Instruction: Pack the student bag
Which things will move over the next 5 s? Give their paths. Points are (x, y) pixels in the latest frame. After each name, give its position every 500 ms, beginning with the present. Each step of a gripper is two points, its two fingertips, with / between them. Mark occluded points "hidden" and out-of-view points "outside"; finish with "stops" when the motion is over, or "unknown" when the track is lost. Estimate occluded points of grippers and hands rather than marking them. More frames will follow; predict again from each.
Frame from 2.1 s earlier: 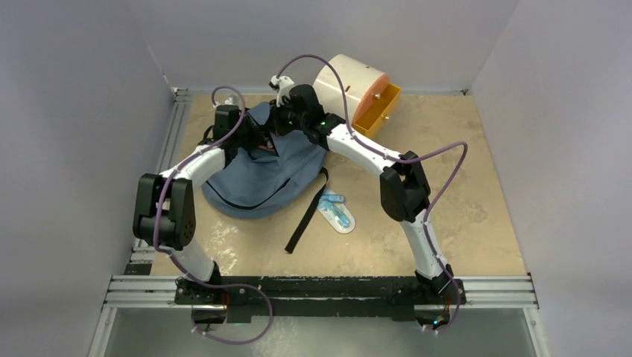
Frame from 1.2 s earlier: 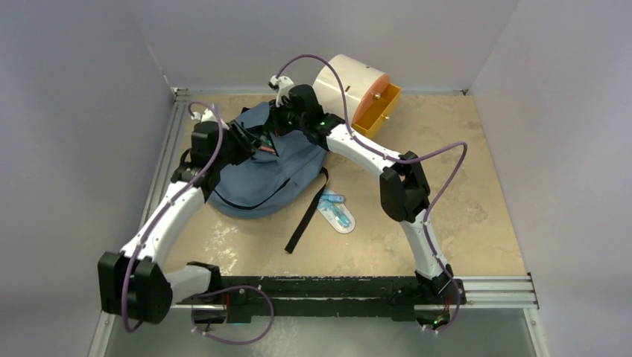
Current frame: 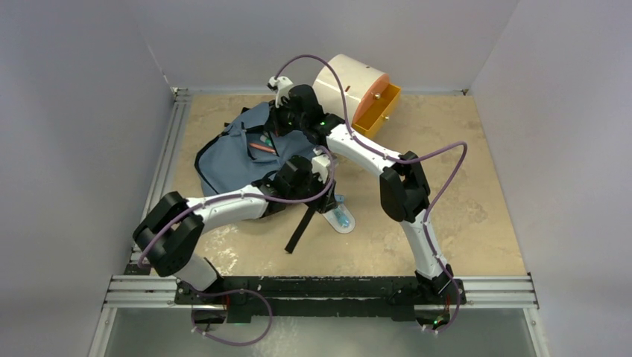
small blue stick-shaped stationery item: (334, 198) hidden hidden hidden hidden hidden hidden (291, 202) (258, 173) (255, 158) (261, 150)
robot's left gripper: (328, 198)/(337, 205) (334, 192)/(342, 201) (334, 190)/(342, 199) (334, 193)/(341, 202) (337, 194)/(341, 199) (336, 192)/(340, 197) (332, 199)/(336, 204) (303, 192)/(309, 195) (253, 158)/(259, 156) (254, 151)/(260, 148) (260, 139)/(264, 136)

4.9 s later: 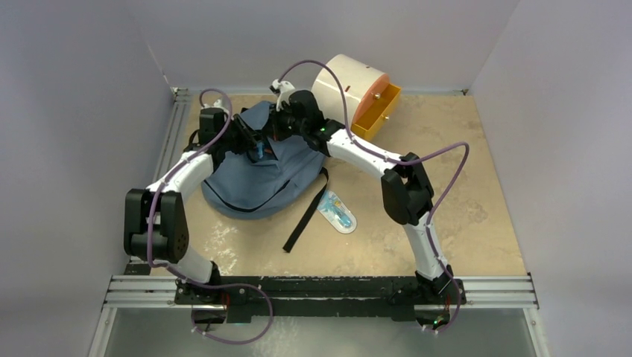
robot's left gripper: (258, 141)/(263, 138) (261, 142)/(267, 136) (255, 145)/(264, 138) (237, 151)/(247, 144) (230, 155)/(238, 147) (226, 150)/(233, 142) (222, 150)/(229, 142) (221, 152)/(228, 143) (222, 154)/(228, 145) (221, 152)/(226, 143) (224, 139)/(228, 129)
robot's right gripper: (261, 131)/(261, 131) (259, 134)/(259, 134) (258, 133)/(258, 133) (258, 136)/(258, 136) (256, 143)/(256, 143) (256, 155)/(256, 155) (257, 163)/(258, 162) (241, 149)/(247, 145) (235, 141)/(243, 136) (246, 145)/(249, 143) (249, 149)/(251, 148)

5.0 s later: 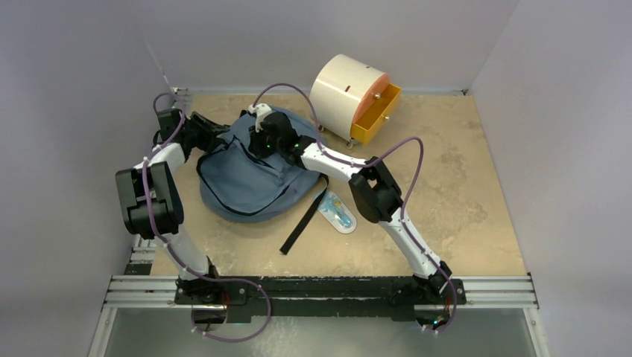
robot's left gripper: (224, 138)/(228, 129) (233, 137)/(237, 128) (238, 134)/(239, 131) (238, 128)/(239, 127) (241, 121)/(241, 120) (242, 120)/(243, 119) (241, 118)/(242, 118) (242, 119)/(243, 118) (243, 119)/(244, 118) (243, 117)/(244, 117) (222, 131)/(231, 119)
robot's right gripper: (249, 149)/(251, 148) (249, 150)/(252, 149) (250, 150)/(252, 149) (250, 150)/(252, 149) (249, 150)/(255, 146) (240, 131)/(250, 127) (240, 135)/(249, 132) (236, 128)/(243, 127) (237, 128)/(243, 127) (239, 125)/(239, 125) (243, 131)/(243, 131)

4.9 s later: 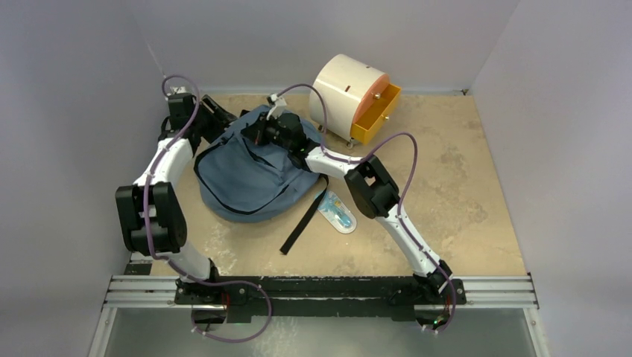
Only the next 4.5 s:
robot's left gripper: (225, 129)/(235, 118) (226, 142)/(232, 131) (236, 145)/(239, 133) (240, 140)/(240, 139) (239, 139)/(239, 138) (237, 141)/(237, 139) (236, 141)/(236, 140) (237, 142)/(237, 141) (230, 137)/(234, 127) (232, 117)/(249, 115)
robot's right gripper: (243, 131)/(243, 131) (242, 129)/(242, 129) (242, 131)/(242, 131) (242, 136)/(242, 136) (245, 139)/(245, 139) (255, 149)/(255, 149) (268, 159)/(268, 159) (283, 168)/(283, 168) (286, 168)/(294, 164) (321, 136)/(344, 128)

